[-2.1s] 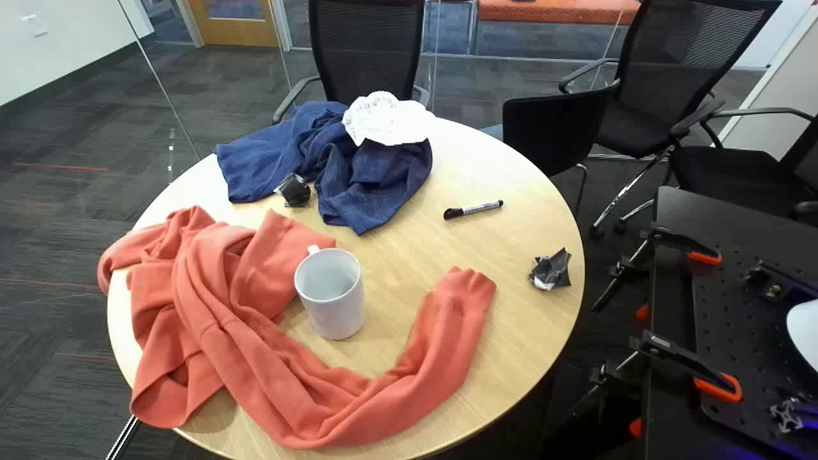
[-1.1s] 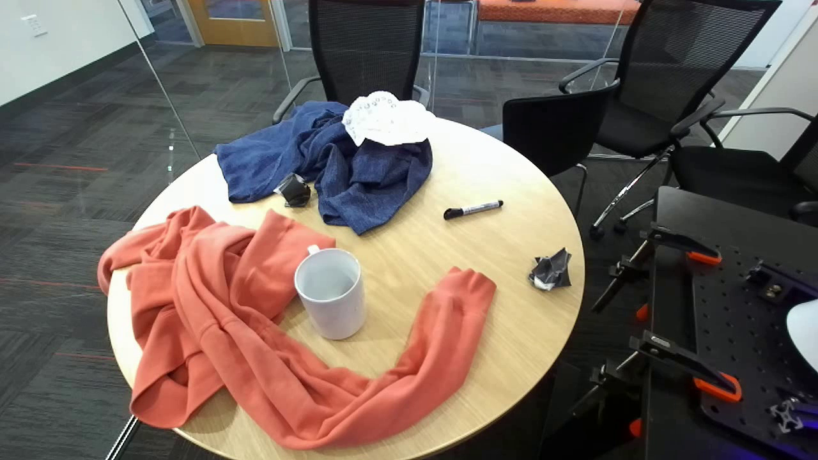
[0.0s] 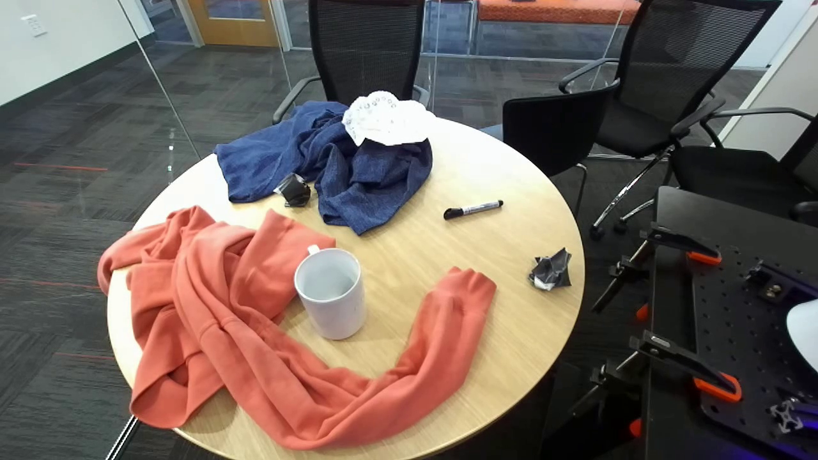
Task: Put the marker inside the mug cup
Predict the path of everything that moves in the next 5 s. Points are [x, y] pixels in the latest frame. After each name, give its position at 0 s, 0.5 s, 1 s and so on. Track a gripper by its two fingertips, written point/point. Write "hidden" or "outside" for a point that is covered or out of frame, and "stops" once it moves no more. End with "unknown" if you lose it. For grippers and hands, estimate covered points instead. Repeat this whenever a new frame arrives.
gripper: outside outside outside/[483, 5] [494, 38]/[487, 67] [491, 92]/[500, 118] [484, 120]/[497, 143] [482, 126]/[495, 149] [474, 151]/[489, 175] [469, 170]/[483, 196] [468, 181]/[481, 207] [465, 191]/[477, 217]

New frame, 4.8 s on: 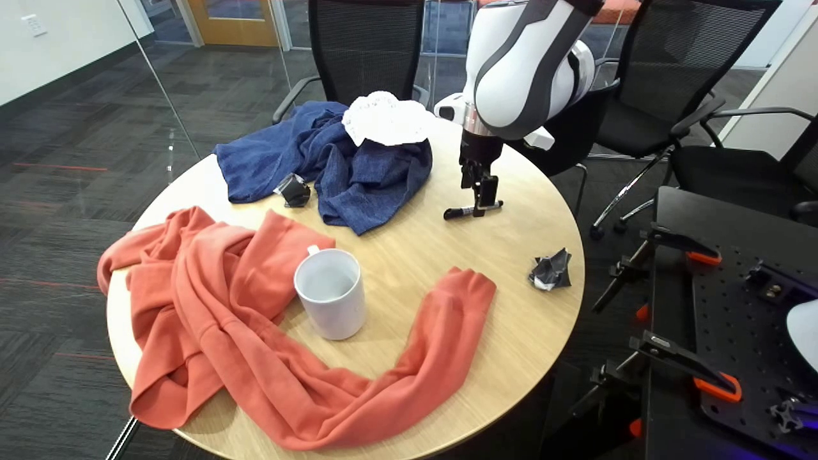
black and white marker: [473, 210] [473, 210] [473, 210] [462, 204] [420, 176] [390, 167] [363, 163] [343, 164] [327, 167] [322, 169] [300, 170]
gripper: [466, 187]/[479, 213] [463, 199]/[473, 220] [465, 210]/[468, 216] [452, 201]/[454, 206] [407, 170]/[409, 176] [375, 163]/[377, 168] [350, 161]/[354, 166] [318, 148]/[325, 153] [311, 163]/[320, 168] [315, 166]/[323, 172] [293, 166]/[301, 174]

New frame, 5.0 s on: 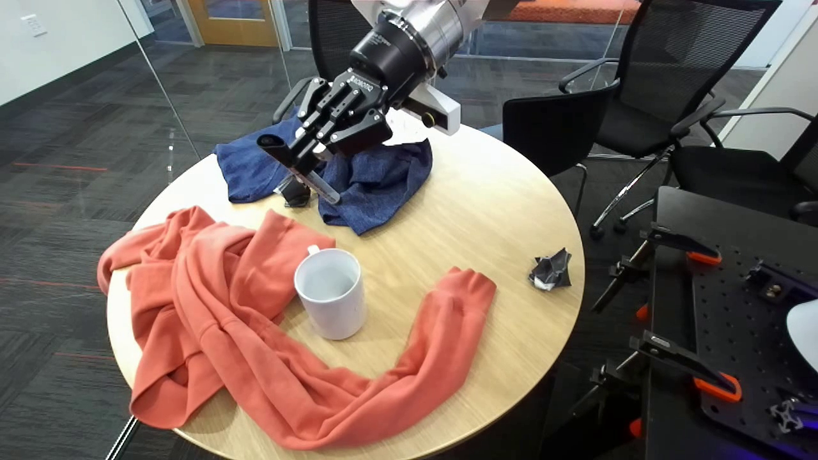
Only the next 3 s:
black and white marker: [300, 170] [314, 200] [313, 229] [297, 231] [302, 242] [317, 257] [325, 263]
gripper: [293, 166]/[301, 174] [306, 196]/[315, 203] [310, 230]/[320, 238] [283, 220]/[293, 228] [297, 243]/[307, 251] [309, 252]/[318, 259] [320, 261]/[334, 273]

